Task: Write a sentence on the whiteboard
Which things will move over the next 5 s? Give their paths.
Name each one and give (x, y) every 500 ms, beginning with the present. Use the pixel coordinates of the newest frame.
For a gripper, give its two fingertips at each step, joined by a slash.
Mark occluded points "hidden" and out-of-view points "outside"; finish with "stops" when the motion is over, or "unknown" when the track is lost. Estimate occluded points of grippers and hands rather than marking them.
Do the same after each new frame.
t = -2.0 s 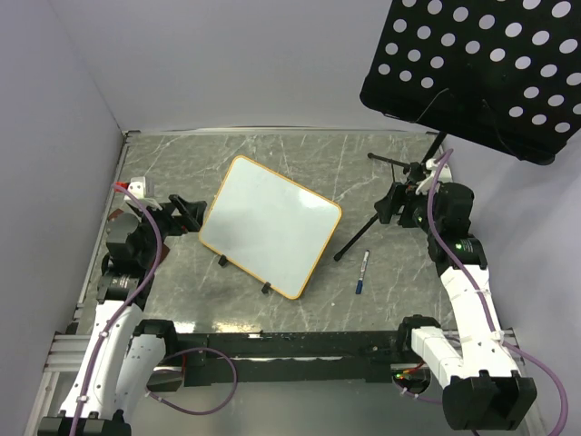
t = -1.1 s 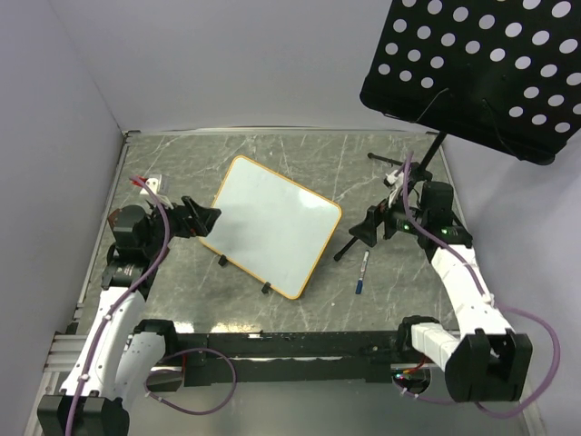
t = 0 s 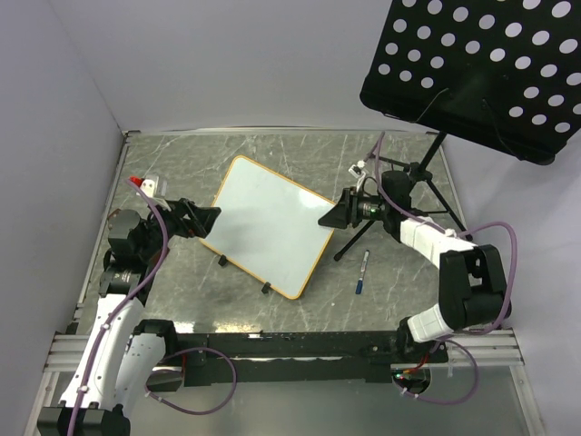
yellow-framed whiteboard: (270, 227) (271, 222) (278, 203) (282, 195) (282, 213) (277, 214) (276, 214) (276, 214) (274, 215) (271, 215) (259, 210)
robot's left gripper: (192, 202)/(218, 207) (195, 201)/(220, 208) (195, 177)/(217, 193) (196, 164)/(211, 181) (216, 182)/(222, 206) (229, 212)/(229, 213) (228, 203)/(227, 212) (225, 189)/(225, 198) (225, 196)/(225, 205) (224, 206)/(224, 207) (212, 204)/(212, 205)
robot's right gripper: (318, 221)/(323, 219) (318, 220)/(318, 220) (328, 206)/(328, 206) (339, 194)/(339, 194) (343, 209)/(343, 209) (340, 207)/(340, 207) (339, 206)/(339, 206) (338, 206)/(338, 205) (338, 206)/(338, 206) (336, 203)/(336, 199) (336, 200)/(340, 176)

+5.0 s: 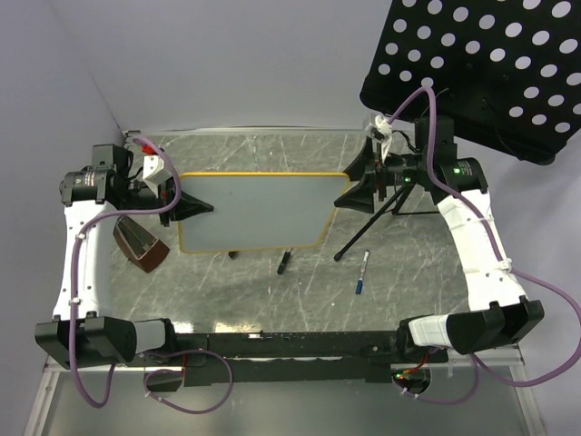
yellow-framed whiteboard: (260, 211) (250, 208) (258, 212) (265, 218) (279, 202) (283, 196) (280, 200) (276, 202) (273, 204) (271, 211) (268, 213)
robot's left gripper: (213, 204)/(213, 206) (207, 201)/(208, 202) (214, 205)/(215, 206) (215, 206)/(216, 211) (196, 178)/(203, 210) (195, 146)/(200, 176) (199, 149)/(205, 199) (191, 139)/(199, 183) (184, 141)/(200, 189) (134, 112)/(177, 138) (149, 141)/(187, 162)
robot's right gripper: (335, 202)/(338, 178) (355, 197)/(366, 170) (330, 203)/(336, 181) (325, 213)/(325, 212) (346, 209)/(346, 208) (337, 196)/(337, 196) (328, 200)/(329, 200) (323, 200)/(323, 200) (322, 202)/(322, 201) (321, 207)/(321, 206) (317, 205)/(317, 205)

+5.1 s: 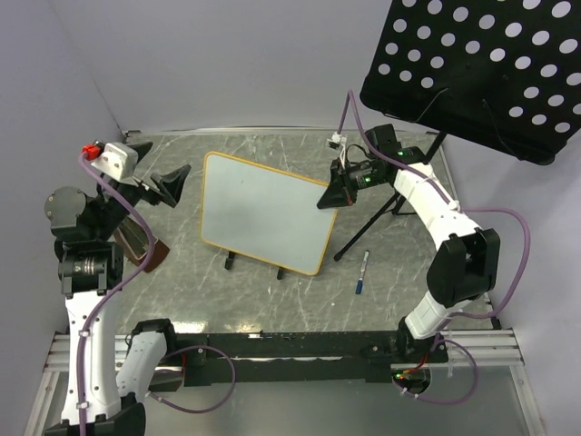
robot's left gripper: (151, 142)/(188, 163) (160, 162)/(194, 181) (170, 180)/(200, 197) (170, 182)/(201, 198) (170, 182)/(201, 199) (170, 182)/(201, 199) (171, 183)/(202, 199) (183, 182)/(206, 196) (191, 166)/(204, 178) (211, 183)/(211, 183) (209, 186)/(209, 187)
robot's right gripper: (317, 205)/(317, 205) (316, 205)/(316, 205) (312, 204)/(314, 200) (313, 202)/(314, 201) (312, 202)/(312, 201) (319, 189)/(319, 189) (319, 183)/(319, 183) (315, 177)/(315, 177) stops

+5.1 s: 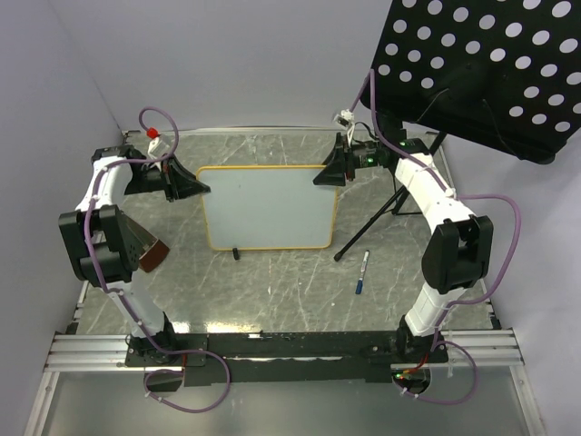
yellow-framed whiteboard: (268, 207) (266, 211) (264, 213) (261, 202) (257, 194) (255, 195) (253, 196) (251, 197) stops
robot's left gripper: (209, 186)/(209, 187) (208, 186)/(208, 187) (205, 188)/(205, 189) (201, 174)/(201, 175) (196, 174)/(196, 175) (194, 182)/(194, 182) (193, 186)/(193, 186) (193, 189)/(193, 190) (193, 190)/(193, 191) (193, 189)/(193, 190) (195, 194)/(195, 195)
robot's right gripper: (312, 182)/(314, 175) (317, 195)/(318, 189) (316, 199)/(316, 199) (315, 181)/(315, 181) (308, 171)/(309, 170) (303, 171)/(303, 169) (301, 167)/(301, 165) (299, 168)/(300, 166) stops

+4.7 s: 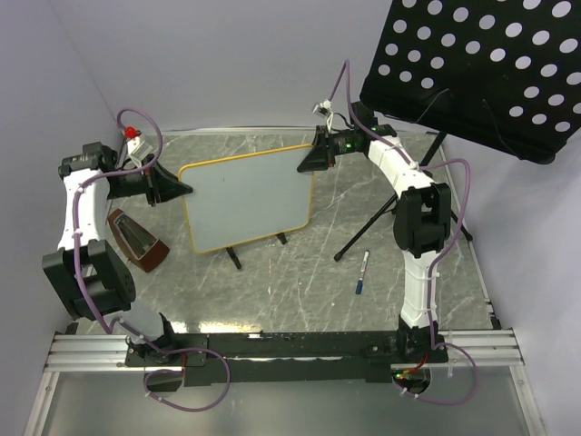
yellow-framed whiteboard: (248, 197) (249, 200) (249, 204) (249, 207) (249, 211) (248, 213) (247, 219) stops
robot's left gripper: (193, 187)/(193, 188) (196, 197)/(196, 197) (197, 209)/(198, 210) (193, 212)/(193, 213) (192, 213)/(192, 214) (192, 214)/(193, 217) (190, 211)/(196, 223) (179, 210)/(185, 219) (170, 203)/(177, 212) (164, 173)/(171, 185) (191, 133)/(195, 152)
robot's right gripper: (296, 169)/(296, 166) (294, 168)/(294, 165) (292, 166)/(293, 163) (290, 169)/(291, 166) (292, 172)/(295, 168) (292, 173)/(296, 168) (292, 175)/(296, 170) (293, 183)/(298, 179) (294, 182)/(299, 176) (294, 173)/(299, 168) (279, 205)/(278, 199)

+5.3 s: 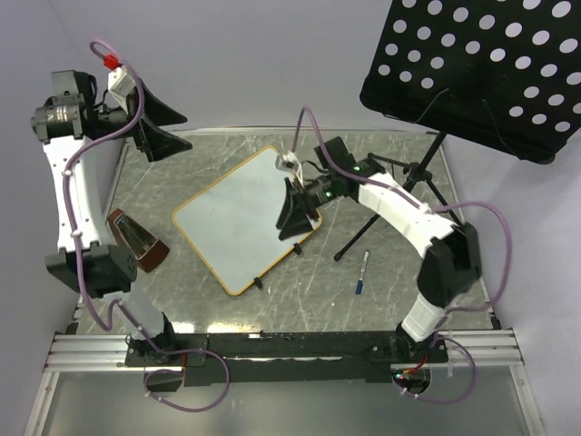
marker with blue cap: (362, 272) (362, 272) (362, 272) (362, 272) (362, 273) (364, 274) (361, 278) (334, 249) (314, 228) (311, 224) (304, 225)
robot's left gripper: (187, 119)/(192, 144) (252, 98)/(254, 145) (187, 171)/(208, 175) (213, 214)/(234, 215) (212, 219)/(232, 222) (213, 223)/(233, 226) (224, 227)/(240, 236) (262, 245)/(271, 257) (306, 243)/(320, 246) (323, 239)/(324, 239) (300, 239)/(301, 241)
robot's right gripper: (279, 237)/(277, 226) (331, 259)/(336, 233) (353, 264)/(364, 245) (360, 274)/(370, 260) (355, 276)/(370, 264) (361, 276)/(371, 266) (362, 277)/(362, 277) (335, 248)/(335, 248) (311, 225)/(311, 225) (309, 221)/(309, 221) (319, 250)/(318, 228)

